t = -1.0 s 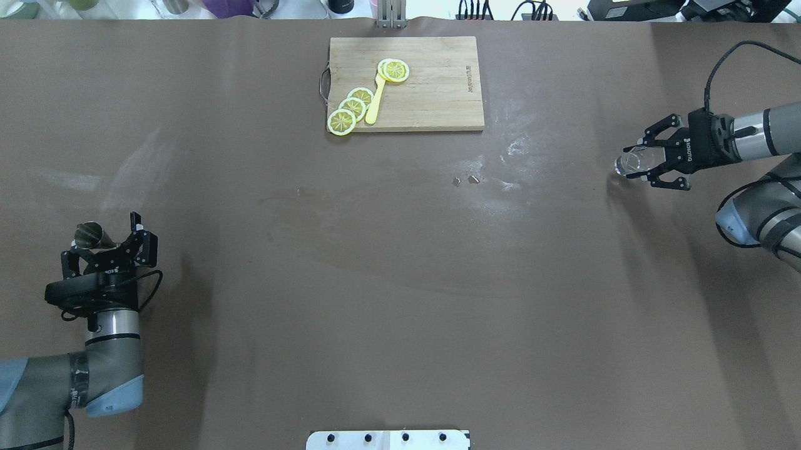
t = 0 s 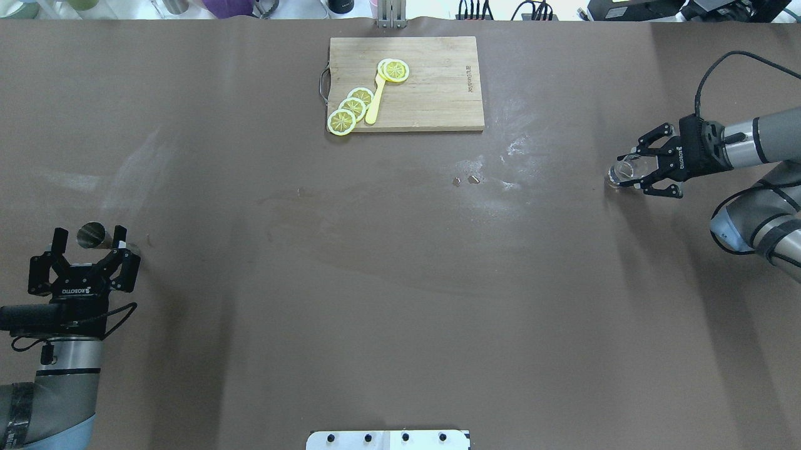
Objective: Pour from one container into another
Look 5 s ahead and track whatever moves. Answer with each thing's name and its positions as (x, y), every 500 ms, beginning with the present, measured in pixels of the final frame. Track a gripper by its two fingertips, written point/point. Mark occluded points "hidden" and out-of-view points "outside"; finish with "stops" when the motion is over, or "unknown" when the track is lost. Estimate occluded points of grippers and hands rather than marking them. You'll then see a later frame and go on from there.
robot's left gripper: (65, 227)/(120, 225) (57, 224)/(115, 222) (95, 229)/(157, 229) (135, 230)/(197, 239) (133, 176)/(189, 194) (41, 130)/(97, 139) outside outside outside outside outside
robot's right gripper: (621, 182)/(619, 160) (618, 183)/(616, 161) (616, 185)/(615, 160) (620, 191)/(618, 150) (608, 180)/(608, 139) (602, 133)/(612, 93) (650, 47)/(678, 16) (723, 19)/(763, 1) (779, 47)/outside outside outside

